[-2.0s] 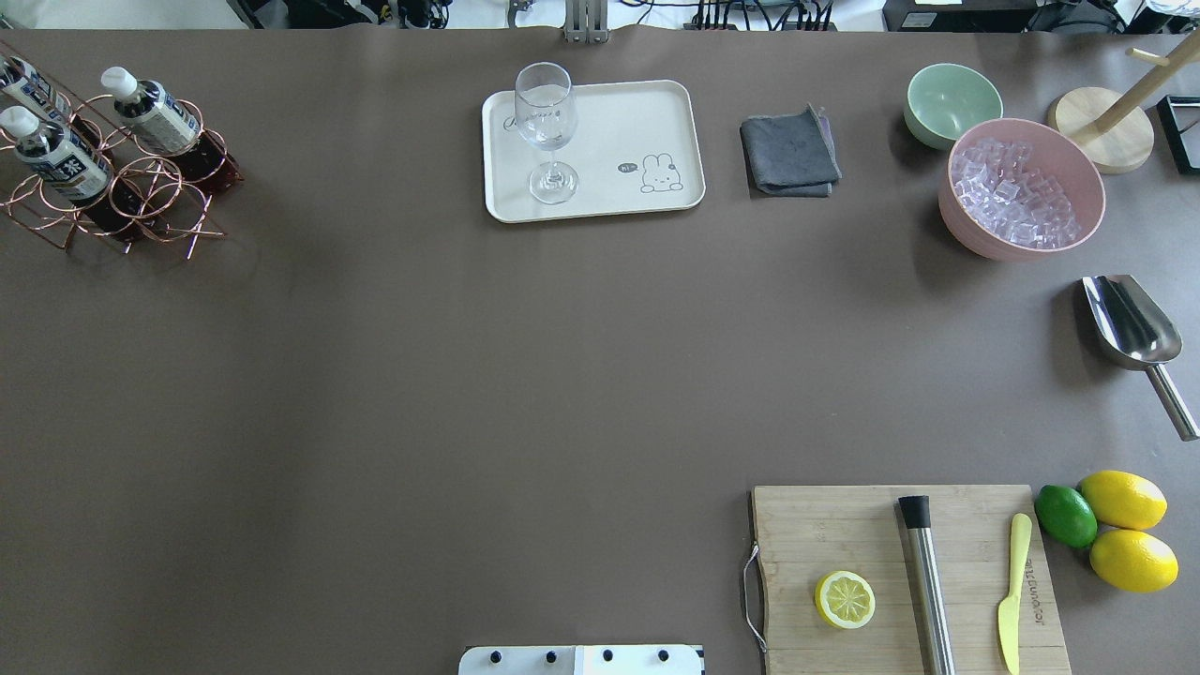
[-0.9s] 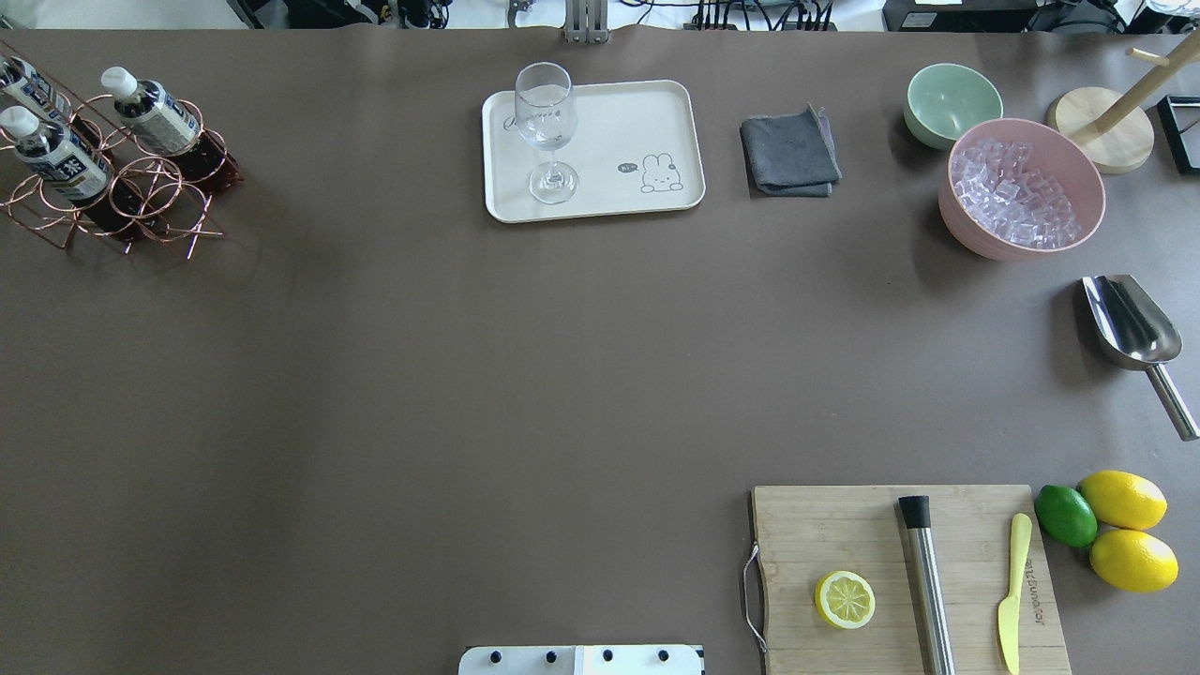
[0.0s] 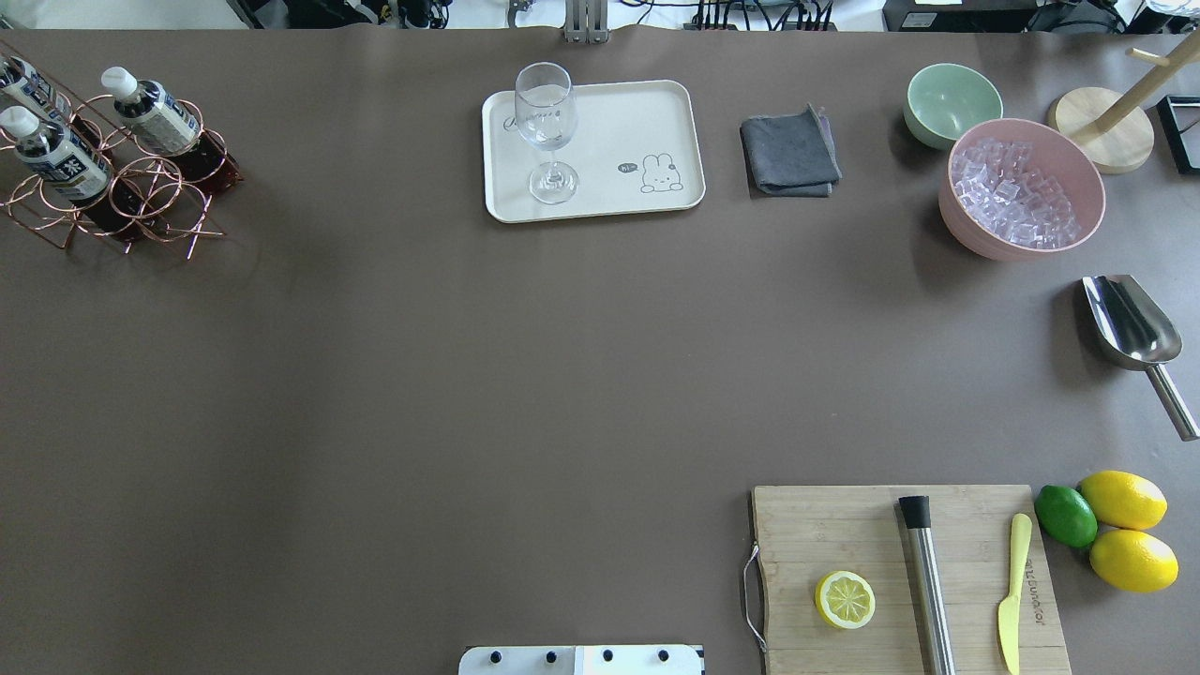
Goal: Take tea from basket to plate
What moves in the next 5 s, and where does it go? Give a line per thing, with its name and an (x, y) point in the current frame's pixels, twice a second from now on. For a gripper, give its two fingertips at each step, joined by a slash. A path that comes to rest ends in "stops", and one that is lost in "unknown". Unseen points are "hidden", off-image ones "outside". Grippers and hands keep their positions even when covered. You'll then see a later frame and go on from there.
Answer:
copper wire basket: (107, 165) (107, 165) (107, 165) (107, 165) (107, 165) (107, 165) (107, 165) (105, 166) (100, 169) (95, 172) (117, 208)
tea bottle with white cap: (172, 131) (172, 131) (172, 131) (172, 131) (172, 131) (172, 131) (172, 131) (171, 130) (169, 128) (166, 126) (207, 159)
tea bottle with white cap: (81, 176) (81, 176) (81, 176) (81, 176) (81, 176) (81, 176) (81, 176) (78, 178) (72, 182) (66, 186) (95, 225)
tea bottle with white cap: (39, 101) (39, 101) (39, 101) (39, 101) (39, 101) (39, 101) (39, 101) (35, 103) (25, 109) (14, 115) (38, 145)

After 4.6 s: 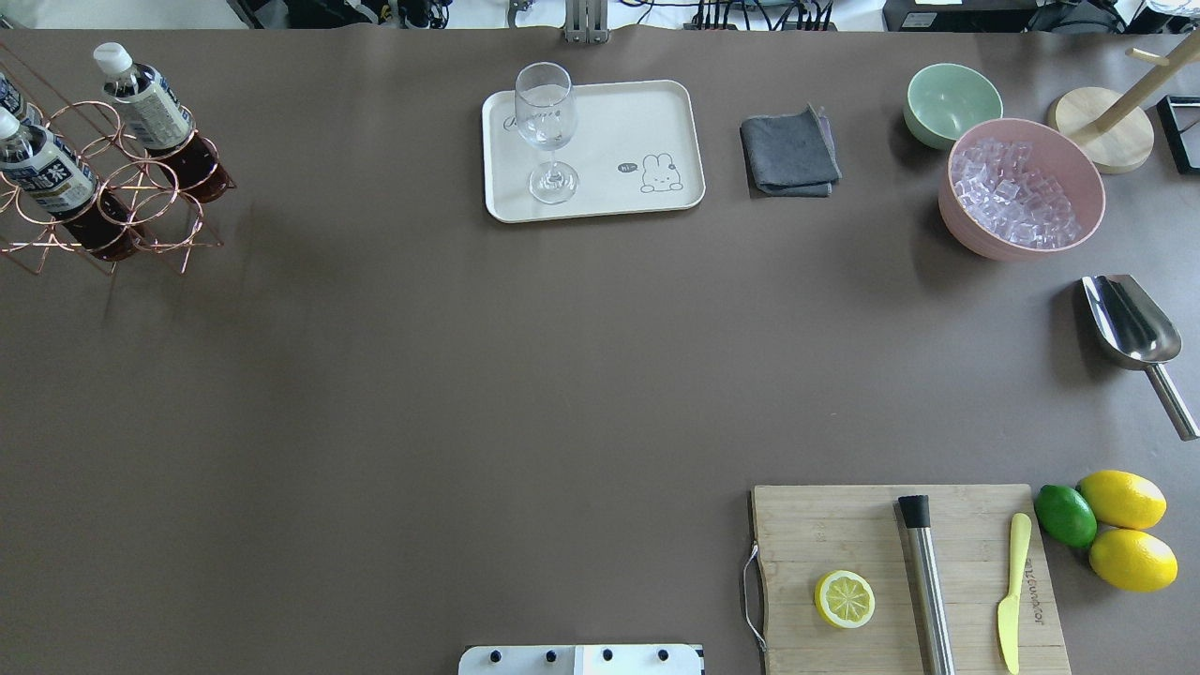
copper wire basket: (94, 173) (127, 222) (209, 253) (309, 253) (395, 277) (463, 297) (505, 297) (543, 308) (555, 326) (567, 343) (572, 354)
tea bottle with white cap: (165, 126) (224, 173) (321, 196) (421, 190) (499, 219) (553, 243) (585, 241) (617, 249) (626, 267) (636, 285) (639, 296)
tea bottle with white cap: (64, 188) (107, 239) (196, 273) (304, 273) (396, 297) (464, 319) (505, 320) (542, 332) (553, 353) (564, 373) (569, 386)
tea bottle with white cap: (11, 116) (48, 156) (129, 186) (222, 188) (309, 218) (379, 244) (420, 245) (456, 261) (466, 283) (476, 305) (480, 318)
robot's left gripper: outside outside (108, 106)/(113, 82) (297, 128)/(299, 105) (403, 183)/(404, 163) (483, 236)/(481, 217) (516, 248)/(514, 230) (538, 252)/(535, 234) (554, 286)/(551, 268) (558, 290)/(554, 272) (560, 301)/(556, 283)
robot's right gripper: outside outside outside (1184, 252)/outside (1124, 256)/(1167, 236) (1076, 269)/(1110, 237) (988, 284)/(1017, 246) (916, 297)/(940, 247) (797, 351)/(824, 295) (748, 334)/(779, 275) (706, 315)/(741, 256)

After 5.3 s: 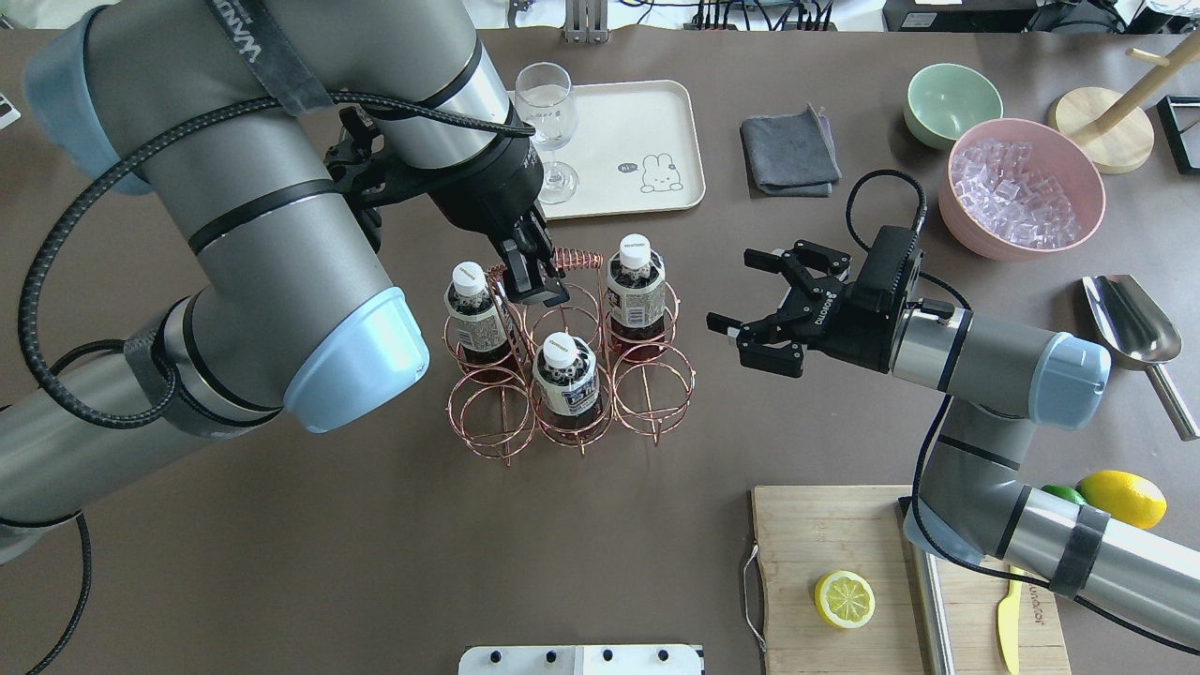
copper wire basket: (570, 356) (561, 369) (561, 369) (561, 369) (561, 369) (562, 369) (558, 370) (549, 370) (547, 356) (544, 343) (500, 314)
tea bottle with white cap: (636, 298) (630, 318) (630, 319) (630, 319) (630, 319) (629, 319) (627, 315) (630, 302) (681, 245) (731, 188) (769, 122)
tea bottle with white cap: (568, 388) (559, 404) (559, 405) (559, 405) (559, 405) (560, 405) (556, 406) (545, 405) (543, 388) (540, 370) (494, 339)
tea bottle with white cap: (478, 321) (473, 337) (472, 337) (472, 337) (472, 338) (472, 339) (471, 336) (468, 328) (459, 323) (451, 319) (405, 293)
robot's left gripper: (561, 306)/(558, 288) (560, 308)/(557, 290) (560, 309)/(556, 291) (559, 309)/(556, 291) (557, 310)/(553, 292) (557, 308)/(554, 290) (557, 309)/(553, 291) (556, 309)/(553, 291) (556, 308)/(553, 290) (515, 274)/(512, 256) (330, 176)/(329, 157)
robot's right gripper: (691, 299)/(729, 241) (656, 280)/(700, 223) (632, 295)/(679, 237) (610, 302)/(659, 247) (605, 288)/(644, 247) (609, 278)/(630, 257) (608, 273)/(628, 253) (600, 256)/(623, 235) (646, 172)/(671, 150) (739, 74)/(763, 55) (761, 15)/outside

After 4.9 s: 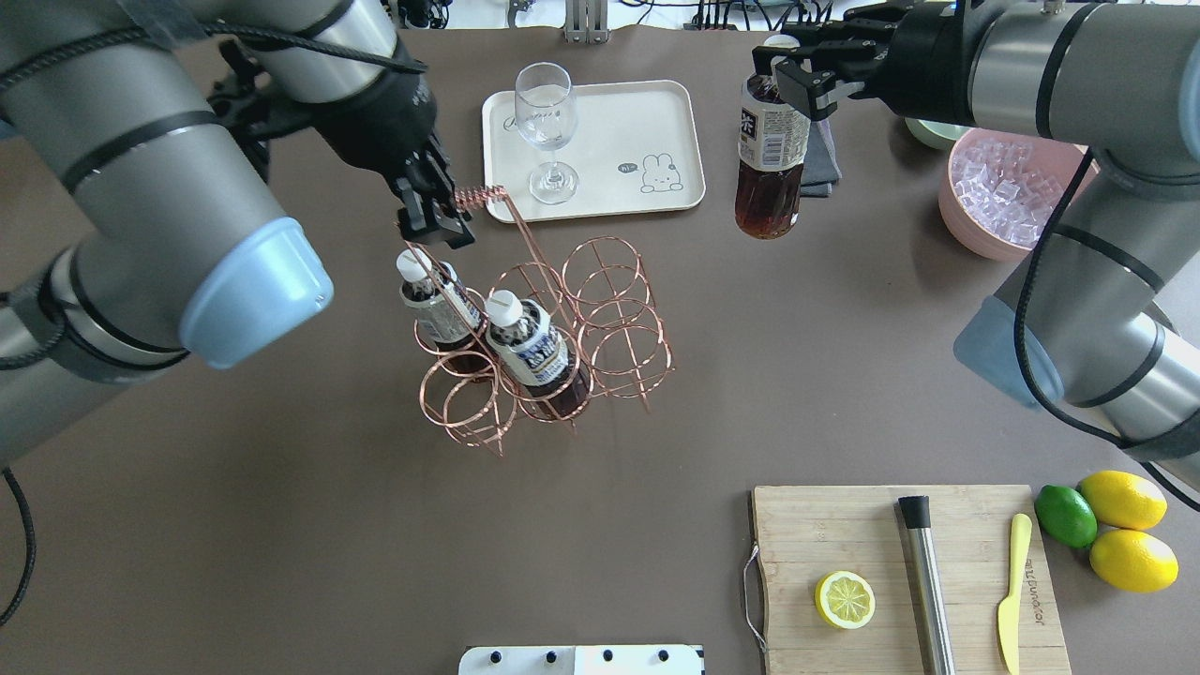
copper wire basket: (542, 332) (319, 235) (282, 225) (200, 179) (127, 142) (113, 134) (104, 129) (118, 137) stops
tea bottle with white cap: (773, 142) (751, 35) (732, 25) (691, 59) (660, 88) (654, 102) (647, 114) (637, 121) stops
tea bottle with white cap: (538, 356) (305, 263) (264, 250) (180, 198) (110, 155) (83, 144) (64, 137) (85, 150) stops
tea bottle with white cap: (444, 315) (236, 198) (200, 188) (120, 135) (56, 92) (40, 90) (29, 91) (44, 108) stops
robot's left gripper: (362, 191)/(360, 172) (194, 126)/(195, 108) (83, 84)/(87, 68) outside/(4, 9) outside outside outside outside outside outside outside
robot's right gripper: (763, 27)/(786, 11) outside outside (662, 9)/(685, 1) (657, 33)/(680, 26) (647, 49)/(671, 41) (628, 59)/(684, 41) (629, 76)/(694, 52) (654, 130)/(717, 99) (730, 205)/(787, 170) (905, 209)/(958, 187)

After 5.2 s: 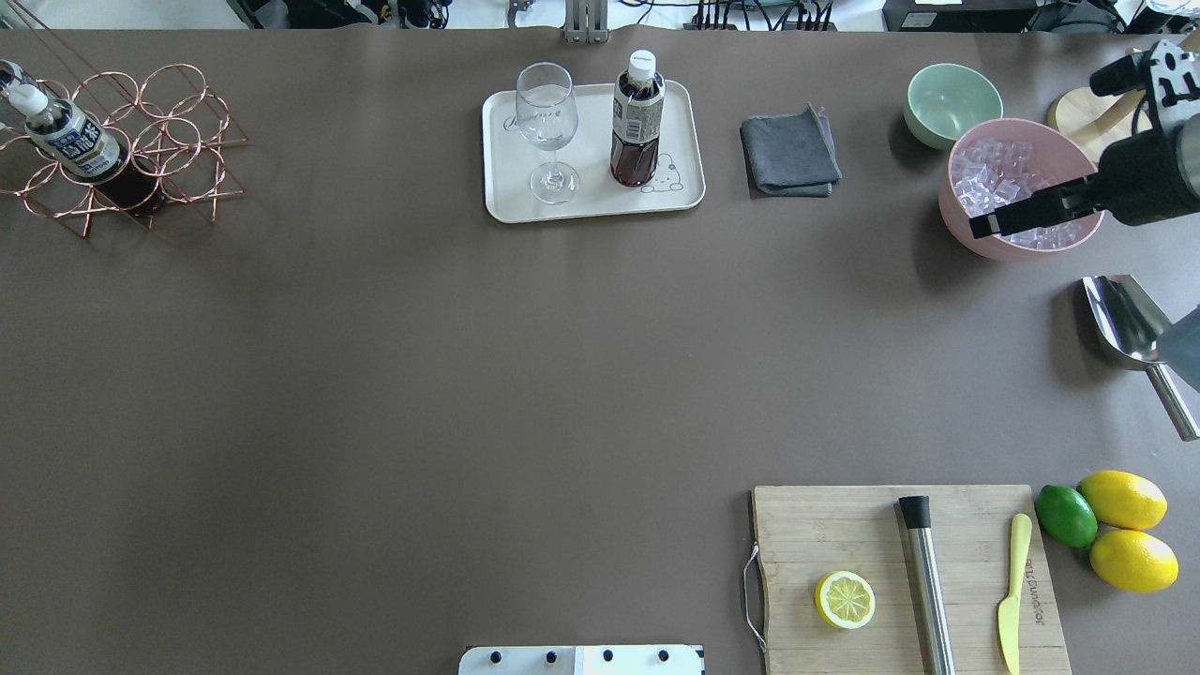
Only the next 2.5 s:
robot's right gripper: (978, 230)/(1031, 213) (1132, 275)/(1197, 264) outside outside outside outside

